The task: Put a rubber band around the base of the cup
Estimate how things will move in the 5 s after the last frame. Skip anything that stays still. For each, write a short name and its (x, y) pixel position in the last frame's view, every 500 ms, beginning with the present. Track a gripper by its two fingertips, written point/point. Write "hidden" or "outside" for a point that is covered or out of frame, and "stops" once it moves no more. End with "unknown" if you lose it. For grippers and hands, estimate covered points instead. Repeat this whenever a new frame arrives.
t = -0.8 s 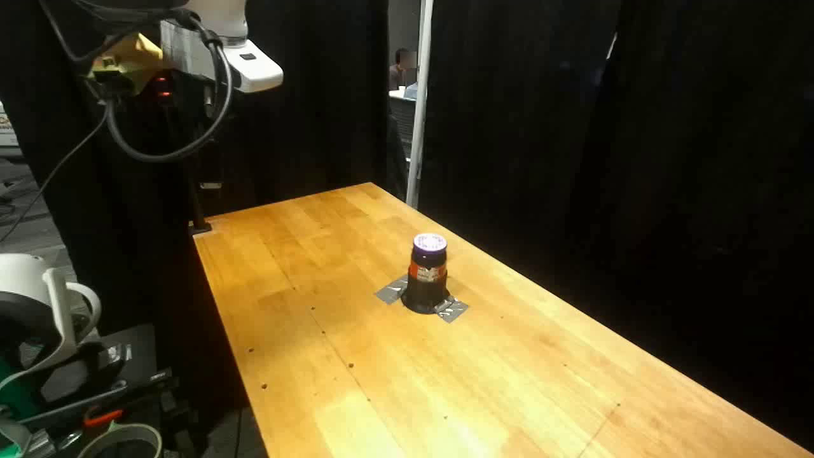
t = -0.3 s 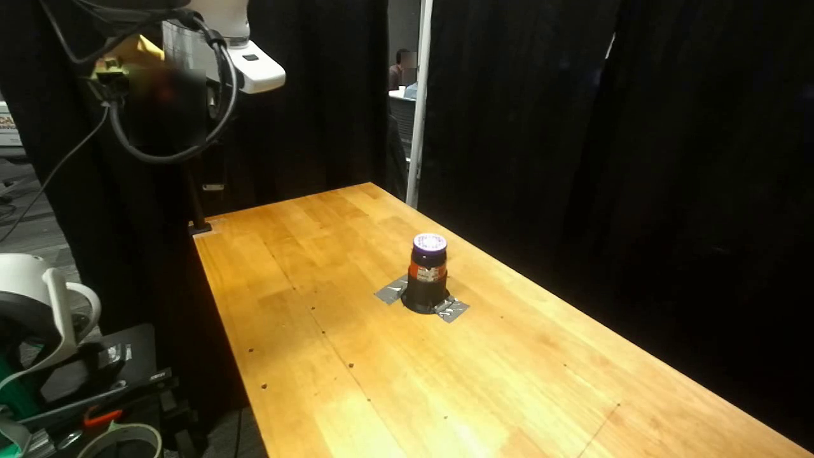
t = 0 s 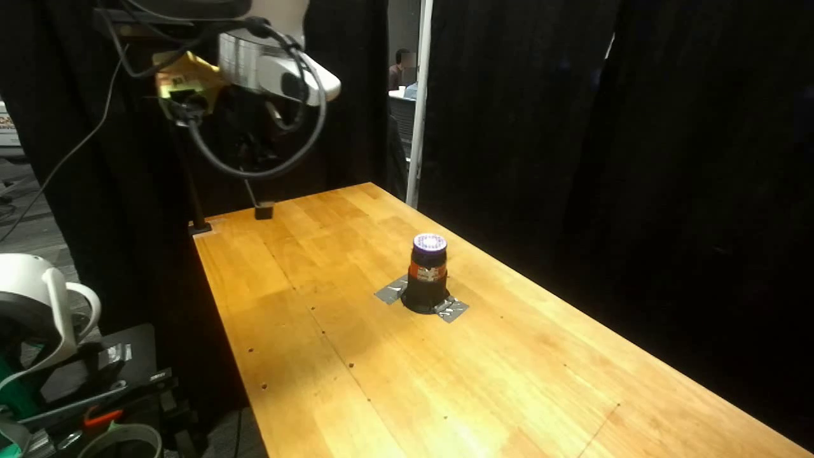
rubber band: (252, 197) (351, 215) (399, 222) (436, 231) (446, 237) (439, 239) (431, 243) (431, 242) (432, 240) (433, 239) (428, 244)
gripper: (262, 216)/(248, 183) (369, 243)/(336, 210) (415, 248)/(380, 220) (456, 253)/(420, 231) (466, 256)/(430, 234) (455, 260)/(420, 236) (441, 265)/(408, 239) (447, 260)/(414, 236) (449, 260)/(415, 237) (449, 256)/(416, 235) (446, 264)/(411, 242)

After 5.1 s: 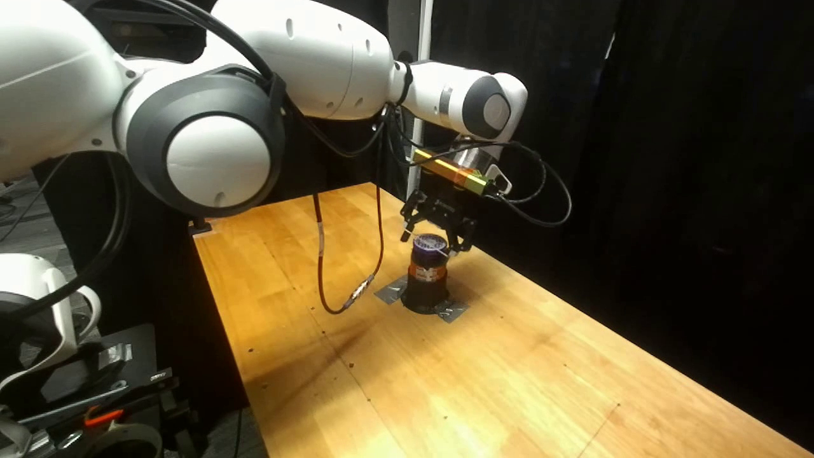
rubber band: (426, 246) (420, 250) (414, 255) (408, 260) (407, 267) (409, 272) (419, 269) (418, 269) (416, 257) (406, 259) (411, 247)
gripper: (441, 266)/(406, 243) (448, 268)/(409, 242) (439, 274)/(400, 246) (422, 286)/(383, 258) (407, 292)/(368, 266) (411, 293)/(386, 282) (406, 283)/(400, 281) (403, 293)/(396, 291) (422, 265)/(415, 265) (395, 273)/(388, 273) (410, 242)/(405, 242)

